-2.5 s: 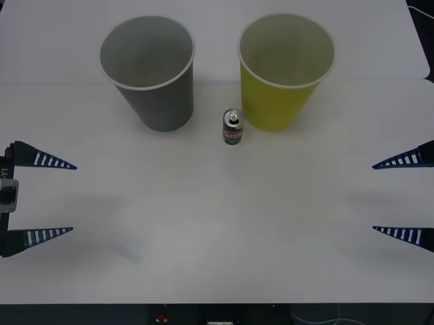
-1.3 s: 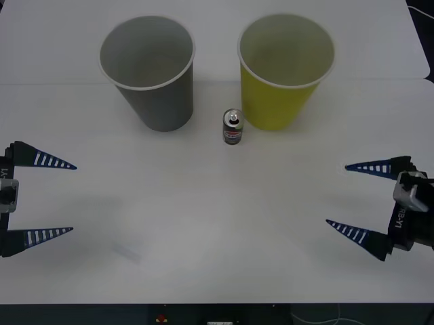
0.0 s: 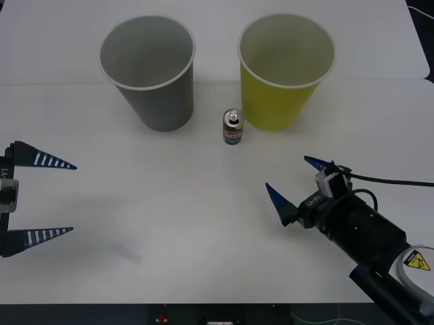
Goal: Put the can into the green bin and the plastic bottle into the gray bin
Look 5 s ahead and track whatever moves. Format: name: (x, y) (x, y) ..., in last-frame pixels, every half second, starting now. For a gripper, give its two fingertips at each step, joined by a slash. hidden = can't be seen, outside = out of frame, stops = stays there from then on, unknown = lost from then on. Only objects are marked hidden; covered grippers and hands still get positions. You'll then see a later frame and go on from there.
black soda can: (233, 127) (233, 127) (233, 127) (233, 127) (233, 127) (233, 127) (230, 128) (227, 129) (228, 138) (240, 145) (270, 141)
robot's right gripper: (267, 187)/(301, 162) (245, 172)/(282, 156) (231, 160)/(268, 148) (219, 151)/(256, 140) (210, 141)/(247, 131) (207, 135)/(243, 125) (213, 133)/(235, 126) (222, 130)/(224, 130) (218, 137)/(219, 136) (228, 153)/(230, 151) (253, 159)/(254, 157)

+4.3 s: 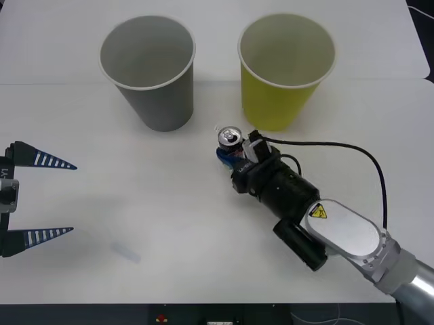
black soda can: (230, 146) (260, 143) (290, 139) (319, 133) (337, 99) (350, 53) (331, 32) (307, 33) hidden hidden hidden
robot's right gripper: (223, 148)/(224, 147) (244, 158)/(245, 157) (269, 156)/(270, 155) (307, 141)/(307, 139) (322, 107)/(324, 106) (338, 58)/(340, 57) (317, 38)/(319, 37) (297, 40)/(298, 39) (287, 48)/(306, 38) (289, 51)/(320, 29) (321, 82)/(345, 50)

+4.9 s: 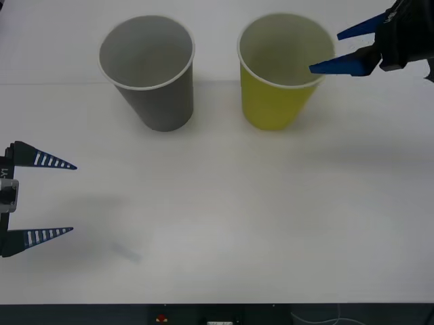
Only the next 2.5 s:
robot's right gripper: (316, 74)/(341, 43) (353, 133)/(365, 89) (392, 189)/(392, 134) (408, 221)/(402, 162) (414, 229)/(406, 172) (412, 230)/(405, 173)

